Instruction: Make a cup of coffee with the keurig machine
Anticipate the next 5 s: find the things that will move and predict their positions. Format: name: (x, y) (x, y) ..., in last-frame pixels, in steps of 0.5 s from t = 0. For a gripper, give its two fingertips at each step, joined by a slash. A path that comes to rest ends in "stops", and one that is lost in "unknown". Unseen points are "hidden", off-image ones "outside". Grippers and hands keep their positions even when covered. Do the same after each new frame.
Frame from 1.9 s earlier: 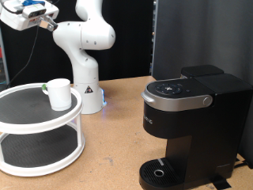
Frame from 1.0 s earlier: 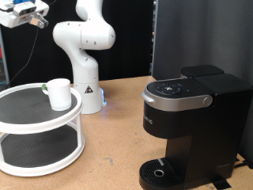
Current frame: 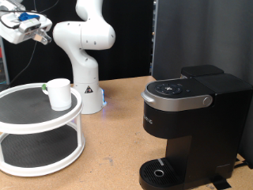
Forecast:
white mug with green-marked handle: (59, 94) (59, 94) (59, 94) (59, 94) (59, 94) (59, 94) (59, 94) (59, 94) (59, 94) (59, 94) (60, 84)
white two-finger robot gripper: (47, 42)/(50, 40) (49, 50)/(51, 48) (48, 56)/(51, 54) (43, 64)/(49, 61) (38, 73)/(51, 67) (36, 83)/(54, 74) (37, 90)/(55, 80) (37, 95)/(54, 84) (40, 94)/(53, 85) (44, 91)/(49, 86) (45, 81)/(48, 78)

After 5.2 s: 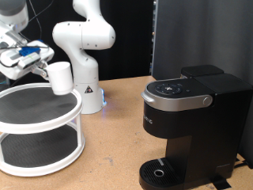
white mug with green-marked handle: (60, 78) (60, 68) (73, 75) (86, 82) (94, 87) (99, 91) (105, 95) (108, 103) (110, 114) (112, 120) (114, 126)
white two-finger robot gripper: (45, 75)/(48, 72) (45, 65)/(48, 62) (58, 72)/(61, 69) (70, 79)/(73, 75) (79, 83)/(81, 80) (84, 87)/(87, 83) (90, 90)/(92, 87) (94, 98)/(96, 94) (97, 108)/(99, 104) (99, 114)/(101, 110) (100, 119)/(103, 116)

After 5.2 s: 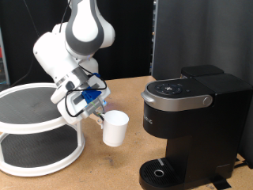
white mug with green-marked handle: (115, 128) (121, 135) (127, 141) (139, 146) (150, 148) (157, 151) (159, 158) (160, 161) stops
white two-finger robot gripper: (101, 122)/(104, 118) (107, 128)/(110, 124) (113, 134)/(116, 131) (125, 139)/(128, 136) (136, 141)/(139, 138) (143, 144)/(146, 141) (146, 151)/(149, 147) (143, 156)/(150, 146) (135, 149)/(145, 134) (129, 136)/(139, 119) (125, 123)/(134, 105)

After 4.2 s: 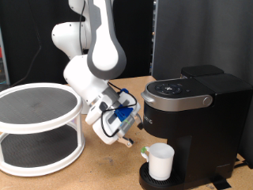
white two-finger robot gripper: (131, 144)/(142, 127) (127, 131)/(137, 113) (123, 117)/(132, 99) (119, 104)/(127, 85) (116, 78)/(124, 61) (108, 51)/(117, 38) (124, 53)/(124, 44) (135, 53)/(130, 45) (147, 48)/(135, 42) (157, 46)/(140, 41) (167, 47)/(146, 40)

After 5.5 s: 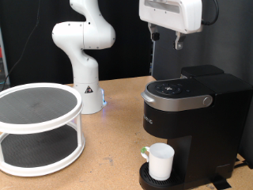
white two-finger robot gripper: (178, 49)/(156, 40) (184, 48)/(162, 41) (187, 47)/(164, 40) (185, 58)/(163, 49) (178, 70)/(168, 65) (176, 80)/(170, 78) (173, 84)/(168, 83) (170, 89)/(165, 87) (168, 90)/(164, 89) (167, 91)/(163, 89) (164, 93)/(160, 90)

